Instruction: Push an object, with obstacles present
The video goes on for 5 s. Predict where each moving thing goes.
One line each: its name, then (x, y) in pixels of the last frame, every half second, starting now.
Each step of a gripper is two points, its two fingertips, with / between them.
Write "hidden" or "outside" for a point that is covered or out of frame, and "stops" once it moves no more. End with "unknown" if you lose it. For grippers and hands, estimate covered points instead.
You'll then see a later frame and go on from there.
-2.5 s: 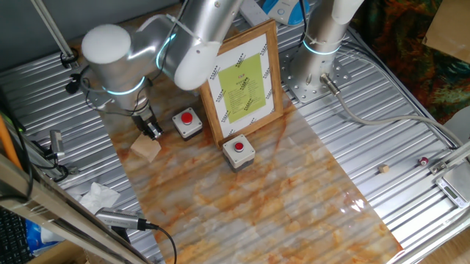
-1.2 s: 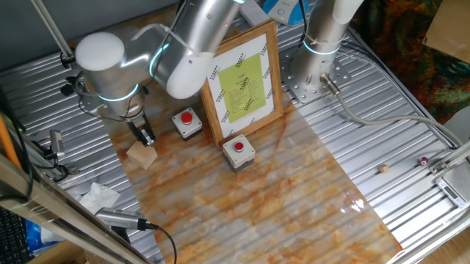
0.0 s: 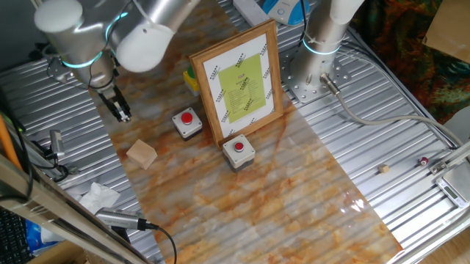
gripper: (128, 121)/(128, 121) (130, 124)/(130, 124) (129, 125)/(129, 125) (130, 123)/(130, 123) (130, 124)/(130, 124) (124, 131)/(124, 131) (120, 136)/(120, 136) (121, 140)/(121, 140) (125, 143)/(125, 143) (124, 144)/(124, 144) (122, 147)/(122, 147)

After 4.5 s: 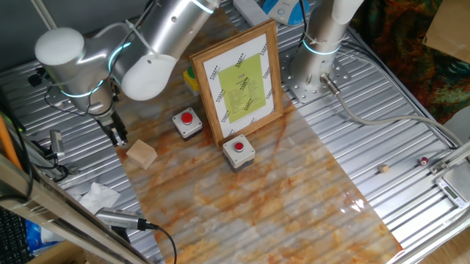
gripper: (124, 144)/(124, 144) (122, 147)/(122, 147) (121, 149)/(121, 149) (120, 147)/(120, 147) (120, 148)/(120, 148) (119, 149)/(119, 149) (120, 148)/(120, 148) (121, 147)/(121, 147) (125, 148)/(125, 148) (132, 147)/(132, 147) (136, 147)/(136, 147)

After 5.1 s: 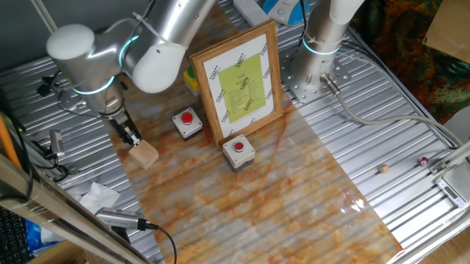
wooden block: (144, 155) (148, 159) (150, 161) (153, 164) (158, 168) (161, 171) (167, 173) (171, 174) stops
gripper: (136, 148)/(136, 148) (137, 153)/(137, 153) (139, 156)/(139, 156) (141, 161)/(141, 161) (145, 166)/(145, 166) (148, 171)/(148, 171) (154, 178)/(154, 178) (159, 181)/(159, 181) (148, 176)/(148, 176) (139, 166)/(139, 166) (148, 160)/(148, 160)

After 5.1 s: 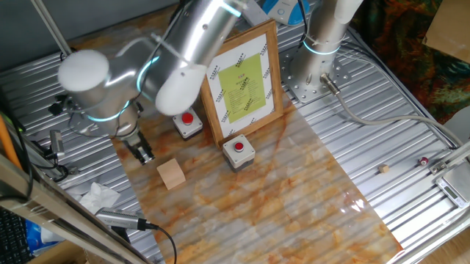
wooden block: (171, 174) (171, 174) (171, 174) (172, 176) (173, 179) (176, 181) (178, 183) stops
gripper: (150, 159)/(150, 159) (156, 162)/(156, 162) (159, 162)/(159, 162) (160, 167)/(160, 167) (162, 173)/(162, 173) (165, 177)/(165, 177) stops

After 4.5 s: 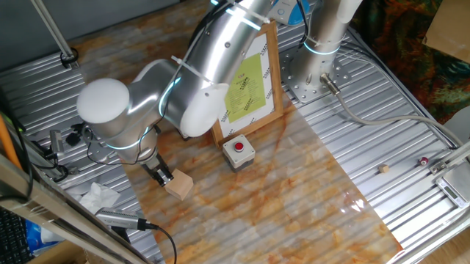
wooden block: (179, 184) (179, 184) (179, 184) (179, 184) (181, 186) (187, 190) (195, 195) (205, 200) (215, 204) (225, 208) (229, 208)
gripper: (165, 179)/(165, 179) (165, 179)/(165, 179) (165, 179)/(165, 179) (166, 179)/(166, 179) (170, 181)/(170, 181) (174, 186)/(174, 186) (184, 193)/(184, 193) (193, 197)/(193, 197) (198, 198)/(198, 198) (212, 207)/(212, 207) (216, 210)/(216, 210)

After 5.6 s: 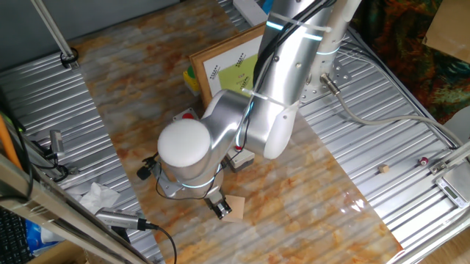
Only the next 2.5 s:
gripper: (219, 208)/(219, 208) (220, 206)/(220, 206) (218, 206)/(218, 206) (207, 203)/(207, 203) (199, 198)/(199, 198) (197, 197)/(197, 197)

